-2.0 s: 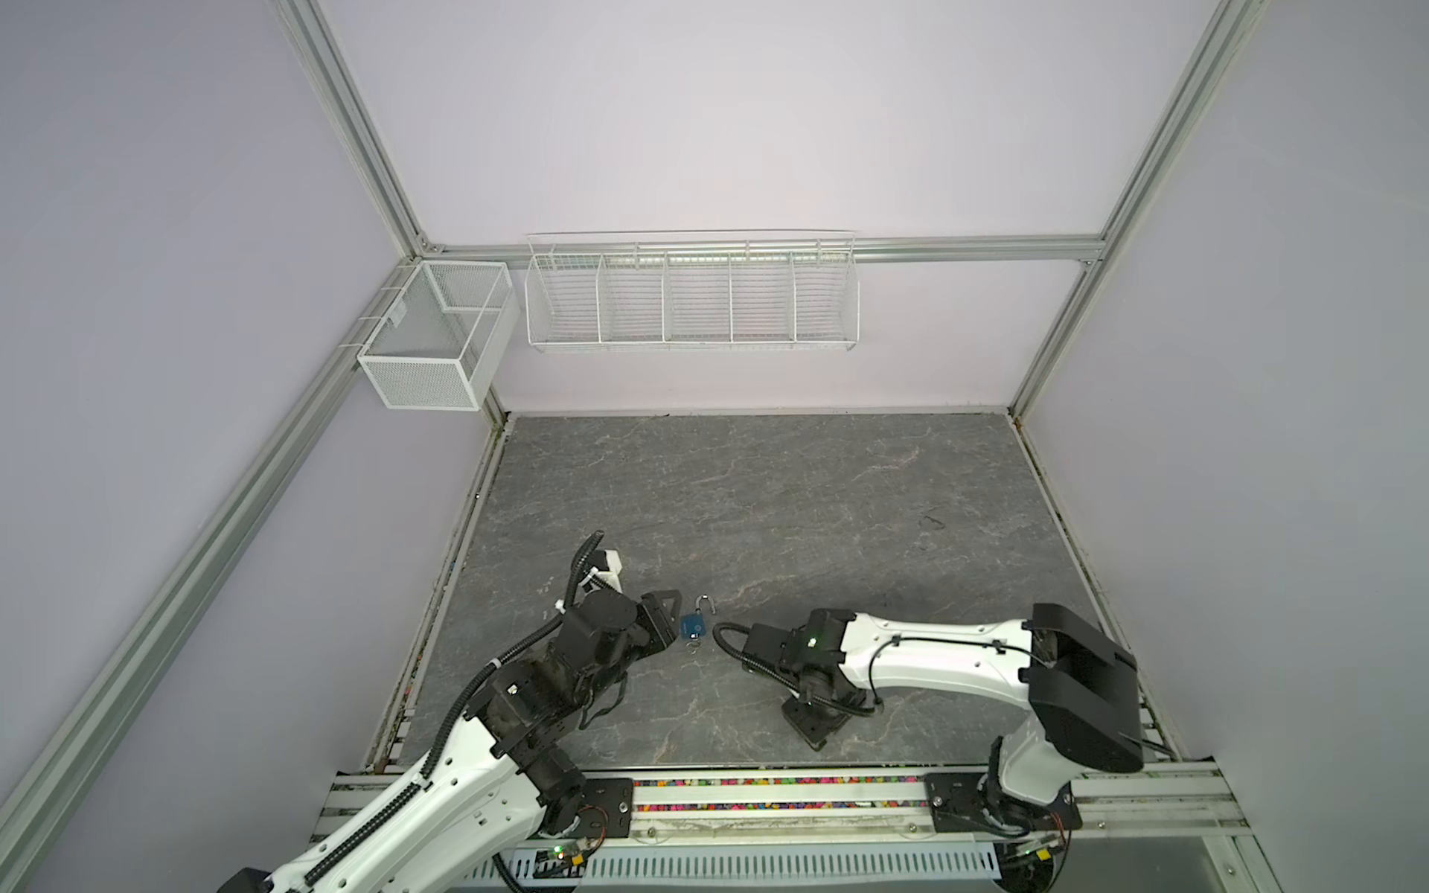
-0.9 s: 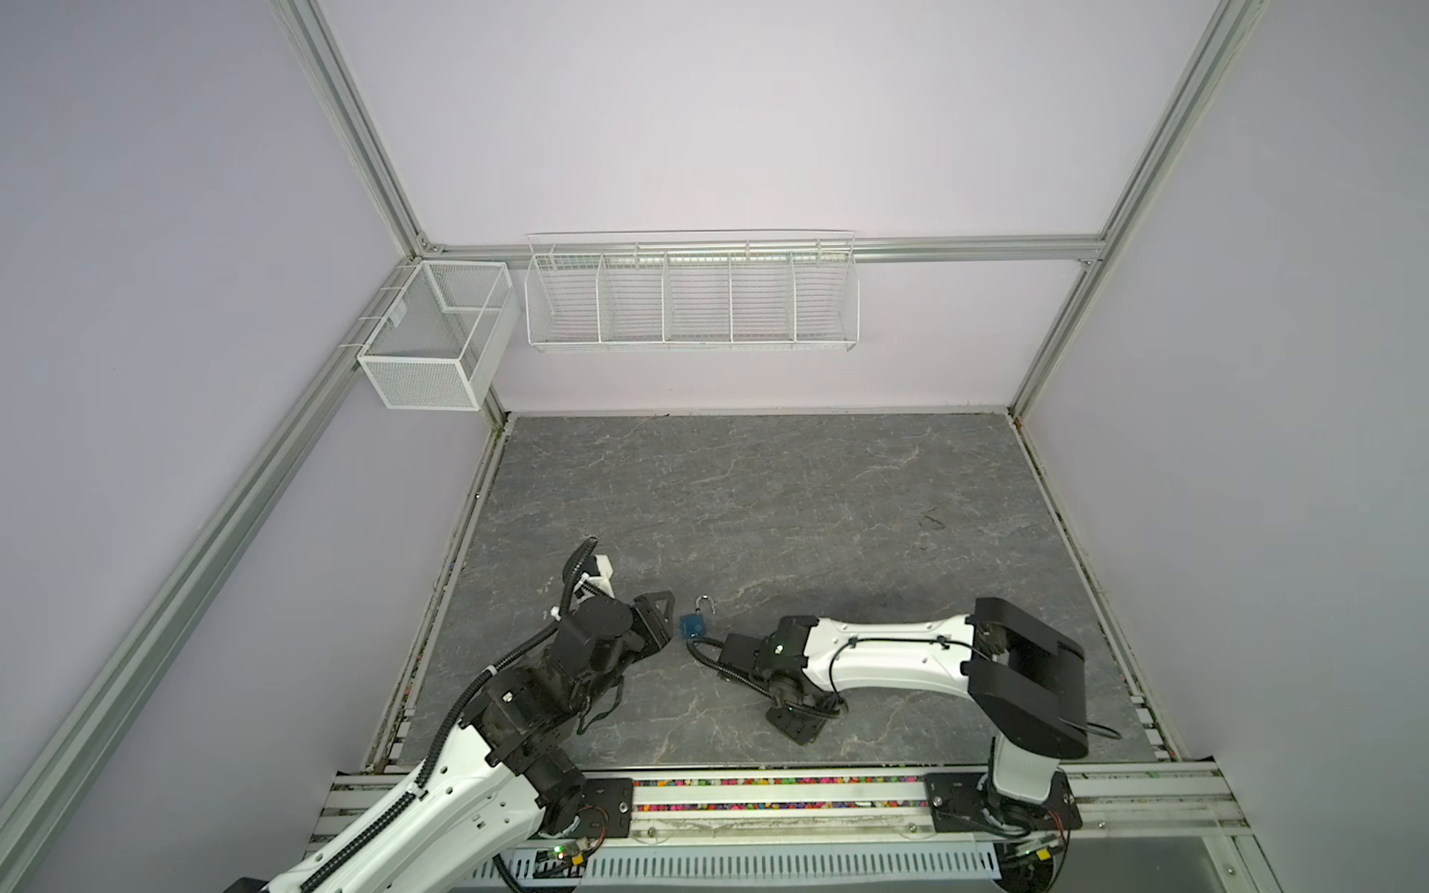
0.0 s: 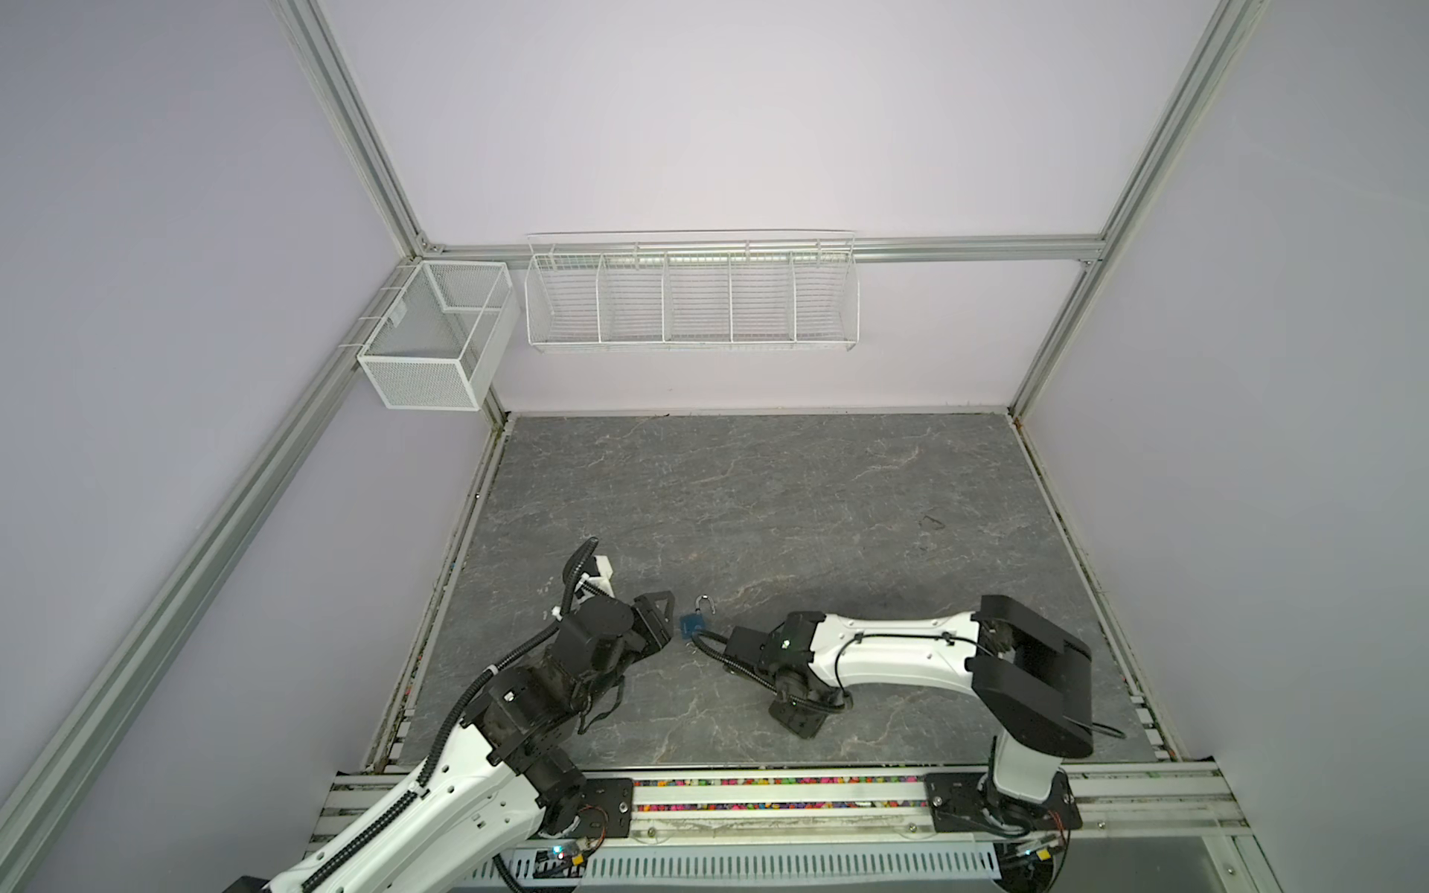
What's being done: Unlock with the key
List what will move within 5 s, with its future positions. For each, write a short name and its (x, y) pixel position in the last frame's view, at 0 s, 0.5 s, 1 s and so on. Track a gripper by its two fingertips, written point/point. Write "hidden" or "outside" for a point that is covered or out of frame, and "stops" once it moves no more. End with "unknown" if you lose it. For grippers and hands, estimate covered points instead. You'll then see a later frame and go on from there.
robot's left gripper: (642, 611)/(671, 596) (636, 607)/(663, 590) (662, 577)/(673, 550) (715, 560)/(709, 525) (738, 557)/(724, 519) (739, 538)/(726, 511) (741, 535)/(728, 509) (743, 540)/(728, 511) (728, 529)/(716, 509) stops
robot's right gripper: (810, 716)/(813, 710) (809, 696)/(810, 694) (793, 626)/(794, 624) (759, 572)/(761, 570) (746, 542)/(749, 541) (748, 538)/(750, 536) (750, 539)/(751, 538) (731, 527)/(733, 525) stops

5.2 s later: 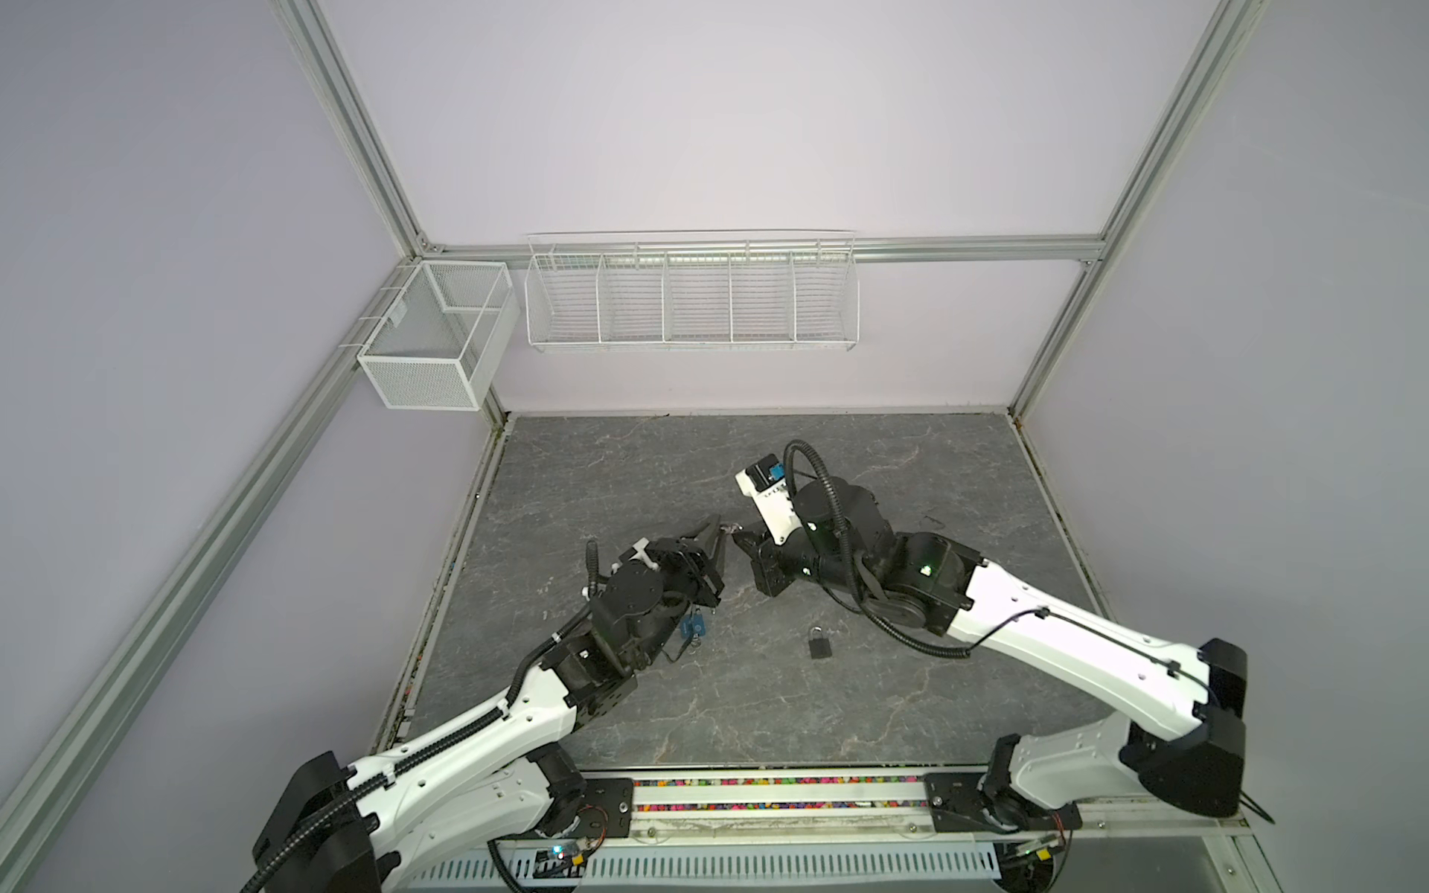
small silver key: (730, 527) (730, 528) (730, 529) (723, 482) (766, 444) (788, 455) (793, 453) (793, 451) (790, 451) (786, 455) (821, 498)
robot's left gripper: (723, 527)/(718, 517) (725, 526)/(721, 519) (722, 522)/(721, 519) (718, 465)/(717, 463) (763, 417)/(764, 417) (793, 429)/(795, 431) (794, 429)/(796, 430) (793, 426)/(794, 428) (790, 426)/(792, 428) (766, 421)/(782, 433) (711, 464)/(739, 459)
robot's right gripper: (734, 537)/(736, 536) (733, 538)/(736, 537) (734, 541)/(736, 539) (754, 533)/(778, 517) (788, 494)/(796, 482) (789, 480)/(786, 460) (786, 471)/(783, 458) (788, 465)/(786, 457) (786, 458)/(785, 456) (783, 467)/(783, 466) (823, 504)/(823, 503)

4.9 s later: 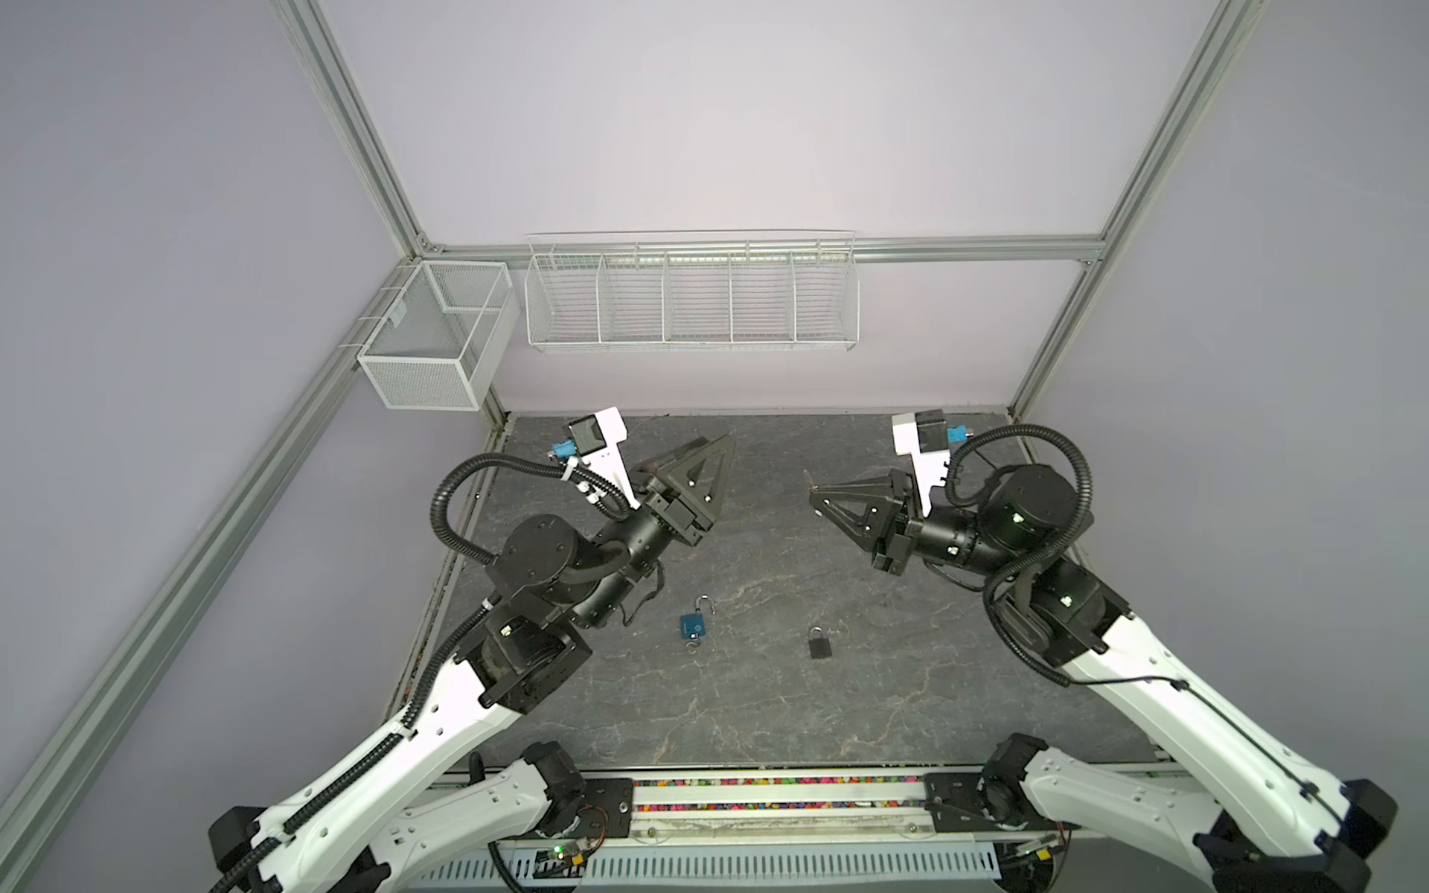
black padlock: (819, 645) (819, 645) (819, 645) hidden hidden hidden hidden hidden hidden (768, 540) (773, 534)
small silver key: (808, 480) (849, 538) hidden hidden hidden hidden hidden hidden hidden (784, 563) (788, 549)
robot's left gripper: (707, 441)/(731, 441) (746, 565)/(782, 556) (802, 635)/(842, 634) (810, 647)/(849, 647) (806, 651)/(840, 650) (810, 652)/(836, 651) (812, 649)/(831, 648) (796, 623)/(815, 620) (773, 563)/(789, 553) (765, 548)/(776, 535) (770, 541)/(780, 529)
robot's right gripper: (809, 495)/(810, 494) (857, 565)/(859, 565) (888, 610)/(889, 610) (899, 611)/(900, 611) (901, 612)/(903, 613) (901, 611)/(902, 612) (900, 612)/(901, 612) (894, 611)/(896, 612) (839, 610)/(841, 609) (789, 576)/(791, 575) (792, 561)/(793, 561)

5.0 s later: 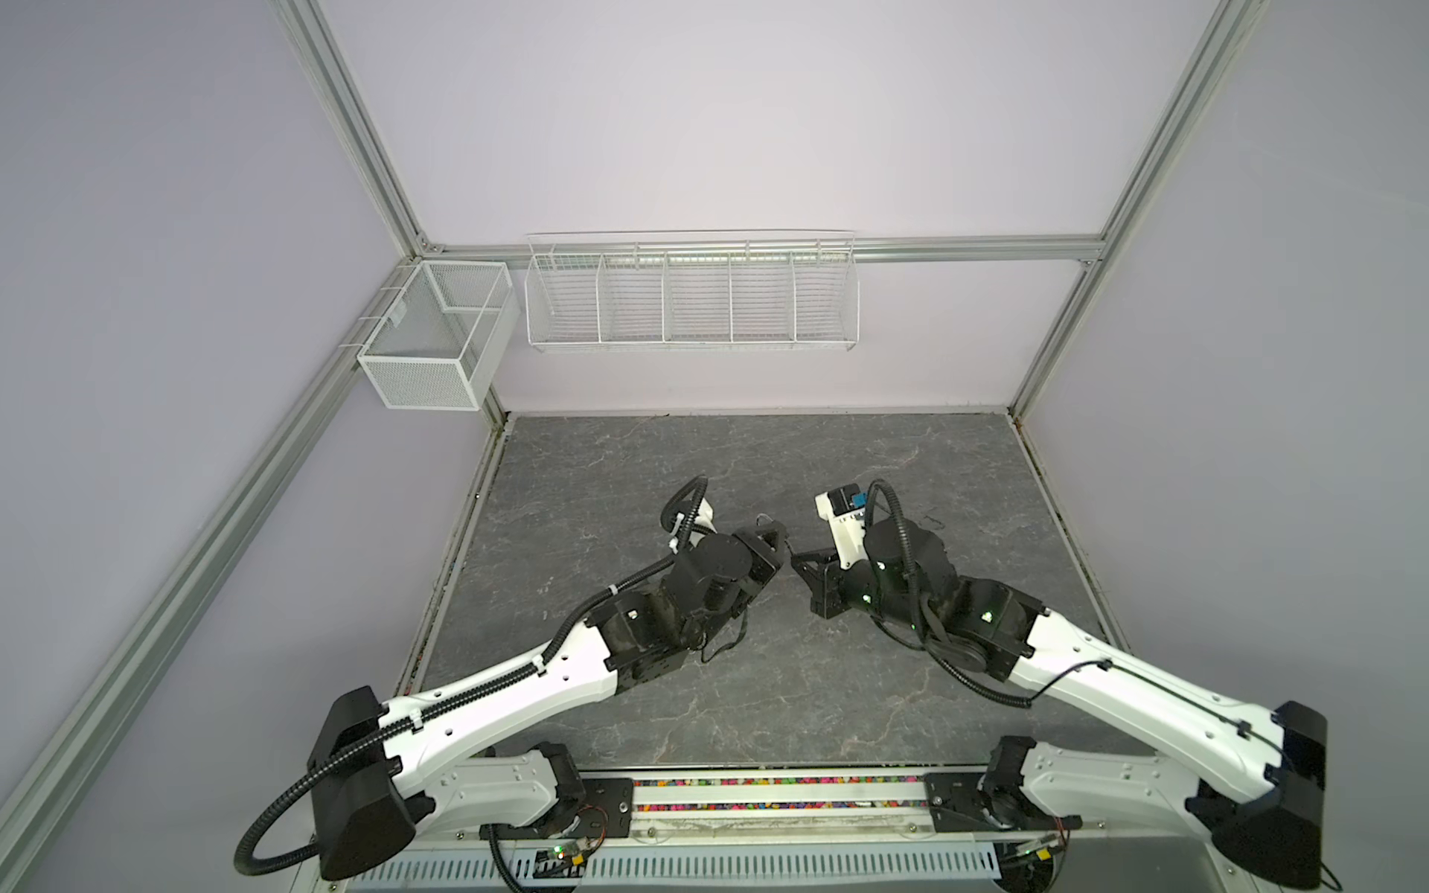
black padlock: (773, 534) (775, 536) (779, 532) (775, 529) (775, 530) (780, 534) (784, 534) (784, 532) (784, 519) (787, 506) (787, 507)
robot's left gripper: (770, 541)/(780, 529) (772, 544)/(783, 532) (778, 541)/(790, 530) (770, 538)/(782, 527) (773, 540)/(785, 529) (777, 542)/(789, 532) (787, 546)/(800, 537) (787, 543)/(799, 533) (783, 528)/(794, 519) stops
robot's right gripper: (792, 561)/(793, 561) (793, 563)/(795, 563) (793, 562)/(795, 562) (793, 567)/(795, 566) (793, 562)/(795, 562) (794, 562)/(796, 561) (796, 557)/(798, 556) (795, 553)/(796, 553) (788, 540)/(790, 540) stops

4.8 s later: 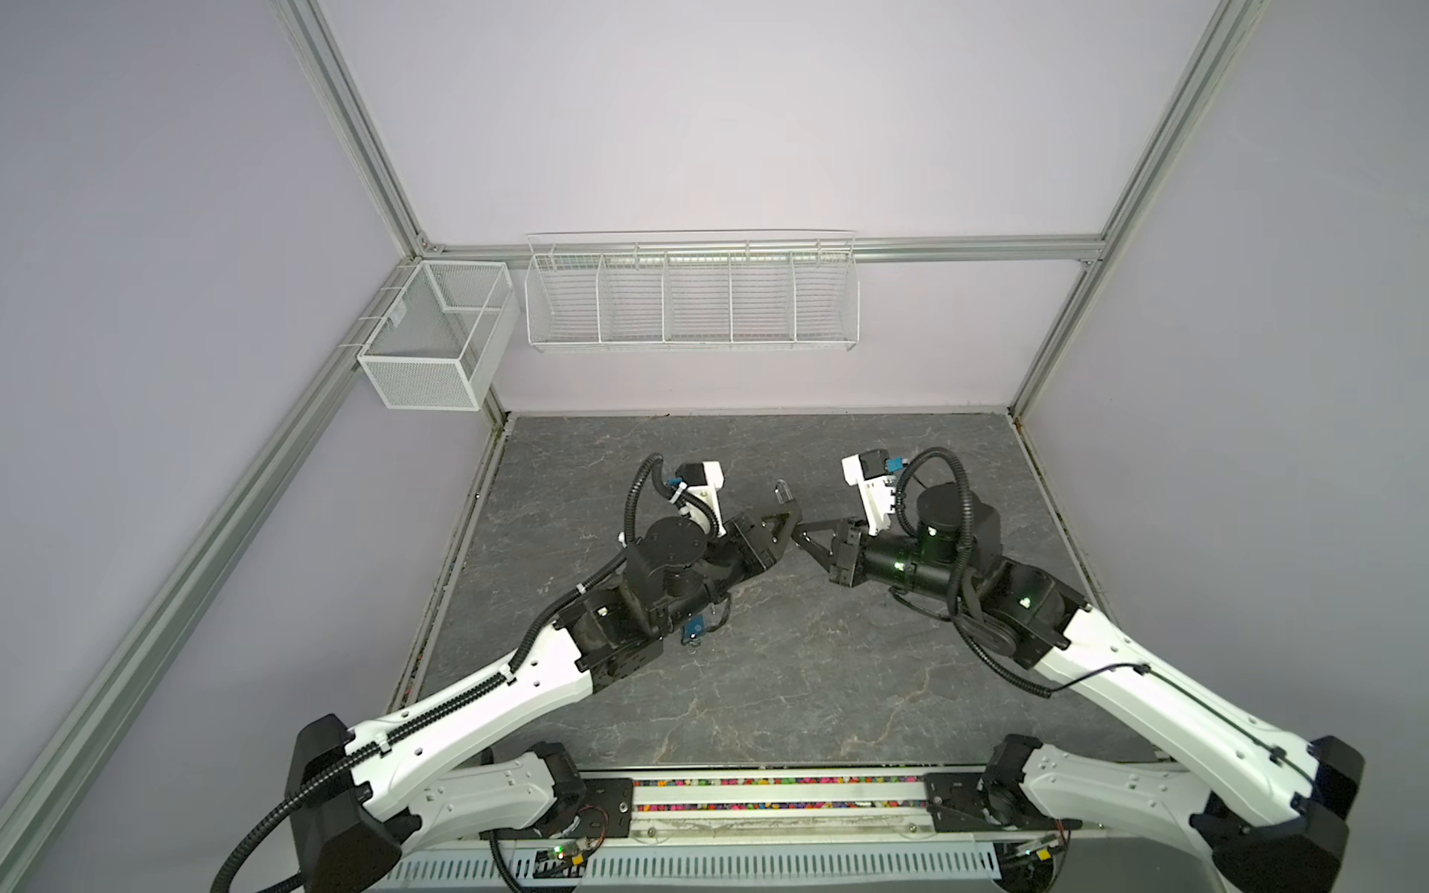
black padlock: (788, 505) (786, 511) (764, 505) hidden hidden hidden (770, 522) stops
robot's left gripper: (786, 518)/(797, 511) (782, 521)/(796, 516) (756, 509)/(773, 509) (742, 522)/(761, 529) (751, 516)/(771, 524) (746, 517)/(765, 524) (746, 521)/(765, 529) (763, 533)/(780, 544) (765, 533)/(782, 545) (758, 529)/(777, 540) (754, 526)/(773, 536)
robot's right gripper: (791, 533)/(792, 532) (790, 538)/(802, 534) (812, 513)/(849, 502) (763, 514)/(818, 495) (760, 497)/(823, 478) (760, 488)/(822, 470) (768, 484)/(824, 461) (779, 490)/(826, 463) (780, 507)/(825, 480) (798, 511)/(845, 483) (800, 527)/(847, 495)

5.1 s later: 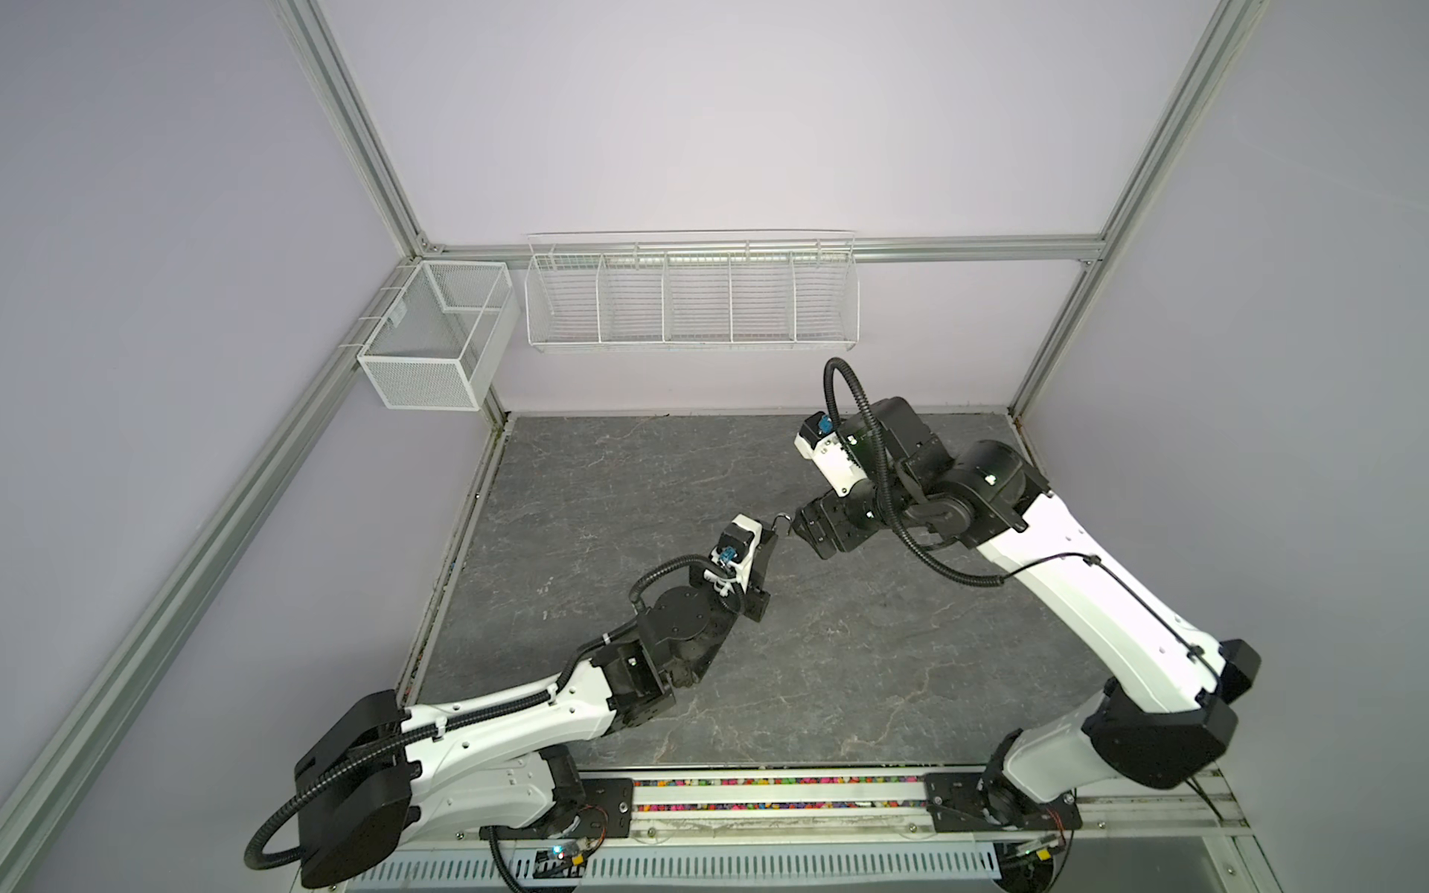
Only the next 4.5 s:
black padlock: (773, 531) (770, 531) (786, 540) hidden hidden hidden hidden (797, 632) stops
robot's left gripper: (754, 527)/(773, 536) (751, 527)/(770, 537) (770, 551)/(789, 552) (796, 622)/(814, 621) (786, 641)/(803, 639) (787, 637)/(806, 635) (777, 620)/(821, 614) (545, 524)/(604, 492) (508, 571)/(567, 551) (532, 538)/(591, 525)
robot's right gripper: (796, 527)/(842, 495) (789, 526)/(834, 496) (849, 547)/(899, 536) (860, 567)/(908, 568) (873, 570)/(921, 576) (879, 568)/(927, 575) (893, 556)/(944, 564) (977, 524)/(1032, 541) (952, 533)/(1002, 542) (931, 531)/(980, 534)

